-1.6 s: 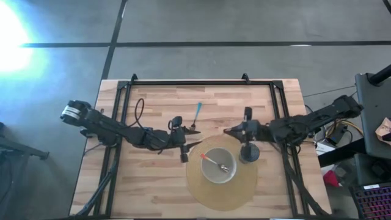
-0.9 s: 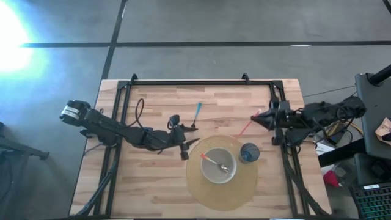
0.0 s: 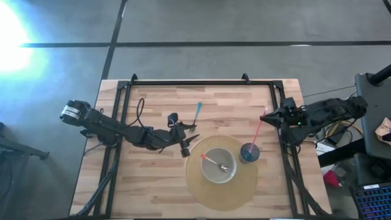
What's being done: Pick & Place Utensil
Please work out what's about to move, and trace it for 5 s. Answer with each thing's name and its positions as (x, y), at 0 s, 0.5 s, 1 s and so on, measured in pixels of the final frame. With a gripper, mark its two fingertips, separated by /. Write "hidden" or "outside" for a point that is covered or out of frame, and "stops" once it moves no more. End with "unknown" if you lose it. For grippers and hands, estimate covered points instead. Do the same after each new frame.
pink straw: (258, 130) (254, 137) (251, 143) (248, 146) stops
robot's left gripper: (196, 126)/(199, 134) (196, 126)/(199, 134) (196, 125)/(199, 133) (196, 125)/(199, 133) (196, 125)/(199, 133) (196, 125)/(199, 132) (193, 119)/(197, 125) (188, 110)/(192, 114) (186, 105)/(191, 108) (186, 106)/(191, 109) (189, 109)/(193, 112)
robot's right gripper: (260, 118)/(260, 118) (251, 126)/(251, 126) (244, 132)/(244, 132) (242, 134)/(242, 134) (242, 134)/(242, 133) (242, 135)/(244, 131) (246, 136)/(248, 132) (250, 132)/(251, 128) (254, 121)/(254, 118) (253, 111)/(254, 107) (247, 114)/(248, 111)

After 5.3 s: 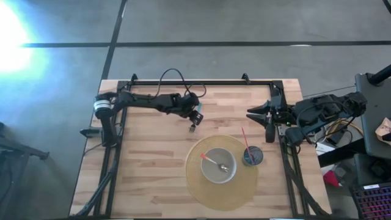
blue-handled fork: (196, 117) (196, 117) (196, 117) (194, 117) (192, 116) (190, 115) (191, 110) (184, 113) (181, 118) (184, 122) (189, 125)
robot's left gripper: (192, 112)/(197, 115) (192, 114)/(197, 117) (193, 116)/(198, 119) (191, 115)/(194, 117) (192, 116)/(192, 116) (190, 114)/(190, 114) (191, 110)/(191, 111) (182, 114)/(182, 114) (175, 120)/(175, 120) (181, 124)/(181, 124) (188, 126)/(188, 126)
robot's right gripper: (247, 115)/(247, 112) (246, 115)/(247, 112) (246, 116)/(246, 113) (246, 116)/(246, 113) (246, 116)/(246, 113) (246, 118)/(246, 116) (246, 121)/(246, 119) (241, 137)/(240, 134) (225, 148)/(225, 144) (214, 156)/(213, 153) (209, 154)/(209, 151)

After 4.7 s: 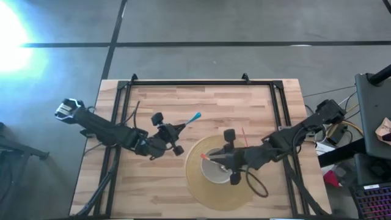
blue-handled fork: (186, 123) (191, 126) (197, 129) (201, 130) (202, 130) (202, 130) (202, 129) (204, 129) (210, 128) (219, 119) (221, 118)
robot's left gripper: (184, 125)/(185, 125) (190, 126)/(190, 126) (196, 128)/(196, 128) (202, 131)/(202, 131) (202, 131)/(202, 131) (202, 130)/(202, 131) (202, 130)/(202, 131) (202, 130)/(202, 131) (201, 129)/(203, 132) (192, 124)/(196, 131) (186, 128)/(189, 136)
robot's right gripper: (211, 159)/(211, 155) (212, 143)/(213, 139) (222, 133)/(223, 130) (215, 134)/(217, 128) (211, 131)/(215, 122) (205, 130)/(209, 121) (206, 127)/(208, 123) (206, 127)/(206, 127) (208, 125)/(208, 125) (219, 119)/(219, 119) (226, 107)/(226, 107)

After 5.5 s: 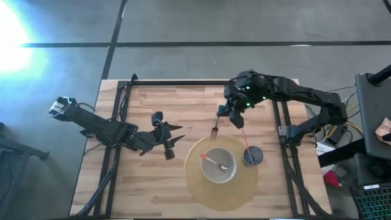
blue-handled fork: (218, 122) (216, 130) (218, 143) (218, 148) (219, 148) stops
robot's right gripper: (218, 115)/(218, 115) (215, 123)/(215, 123) (213, 135)/(213, 135) (213, 141)/(213, 141) (217, 140)/(217, 140) (218, 141)/(218, 141) (218, 141)/(218, 141) (215, 138)/(215, 138) (215, 139)/(215, 139) (215, 143)/(215, 143) (217, 146)/(217, 146)

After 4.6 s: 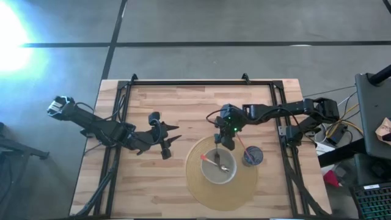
robot's left gripper: (179, 128)/(181, 135) (179, 128)/(181, 135) (179, 128)/(181, 135) (179, 128)/(181, 135) (179, 128)/(181, 135) (179, 128)/(181, 135) (178, 128)/(181, 135) (178, 128)/(181, 135) (172, 122)/(174, 130) (160, 123)/(160, 128) (154, 129)/(154, 129)
robot's right gripper: (215, 143)/(215, 143) (217, 145)/(217, 145) (218, 145)/(218, 145) (219, 143)/(219, 143) (220, 143)/(221, 141) (220, 143)/(220, 140) (217, 139)/(217, 136) (214, 130)/(214, 126) (220, 122)/(220, 117) (238, 123)/(237, 120) (247, 118)/(247, 117)

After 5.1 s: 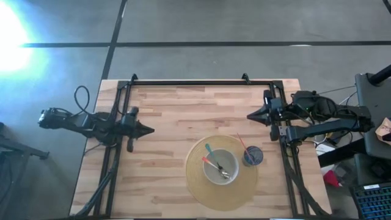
robot's left gripper: (154, 130)/(154, 130) (153, 139)/(153, 139) (155, 142)/(155, 142) (156, 144)/(156, 144) (156, 144)/(156, 144) stops
robot's right gripper: (247, 117)/(247, 117) (246, 116)/(246, 116) (246, 116)/(246, 116) (248, 115)/(248, 115) (255, 116)/(255, 116) (251, 125)/(251, 125) (249, 133)/(249, 133) (253, 135)/(253, 135) (249, 138)/(249, 138) stops

